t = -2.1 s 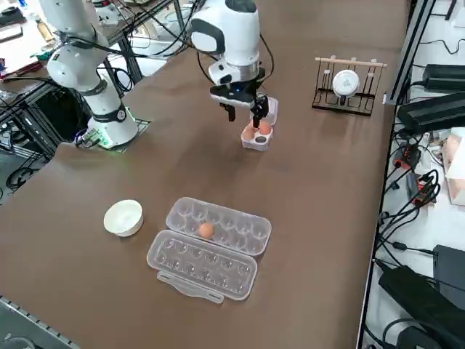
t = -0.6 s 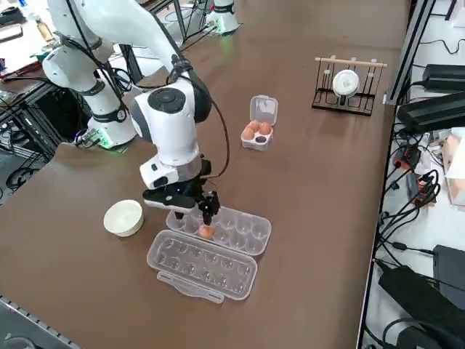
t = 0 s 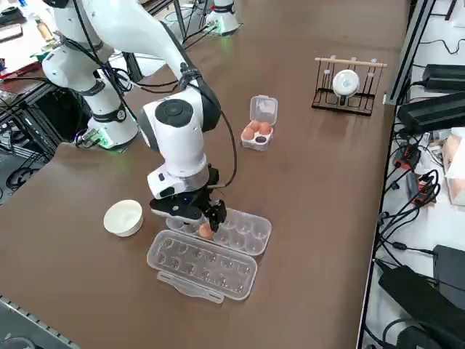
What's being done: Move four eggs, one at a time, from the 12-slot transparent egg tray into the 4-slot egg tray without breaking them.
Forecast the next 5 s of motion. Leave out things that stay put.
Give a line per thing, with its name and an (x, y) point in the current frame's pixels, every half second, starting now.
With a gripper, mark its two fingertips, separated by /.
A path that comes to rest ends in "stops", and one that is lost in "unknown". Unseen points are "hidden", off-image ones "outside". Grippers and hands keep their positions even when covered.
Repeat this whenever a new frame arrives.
brown egg: (206, 230) (206, 230) (206, 230) (206, 230) (206, 230) (206, 230) (207, 230) (207, 230) (209, 226) (219, 209) (234, 179)
gripper: (187, 222)/(215, 230) (190, 221)/(218, 227) (193, 224)/(220, 230) (193, 225)/(220, 232) (193, 227)/(219, 233) (195, 227)/(219, 233) (195, 228)/(218, 234) (199, 230)/(215, 234) (200, 228)/(216, 232) (213, 212)/(230, 215) (220, 176)/(239, 176)

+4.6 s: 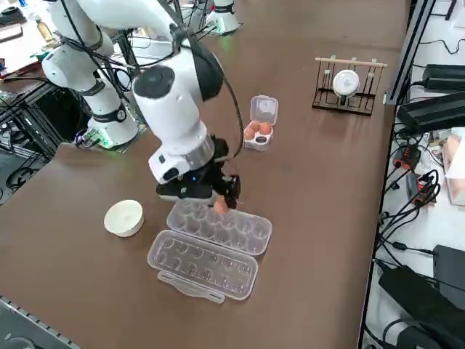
brown egg: (221, 205) (238, 170) (255, 135) (263, 120) (264, 126) (264, 130) (262, 133) stops
gripper: (214, 205)/(232, 206) (224, 165)/(243, 165) (249, 127)/(266, 126) (260, 118)/(275, 119) (259, 125)/(273, 127) (258, 129)/(272, 131) (254, 132)/(268, 134) (251, 130)/(272, 134) (248, 125)/(273, 129) (238, 109)/(266, 107) (227, 99)/(253, 89)

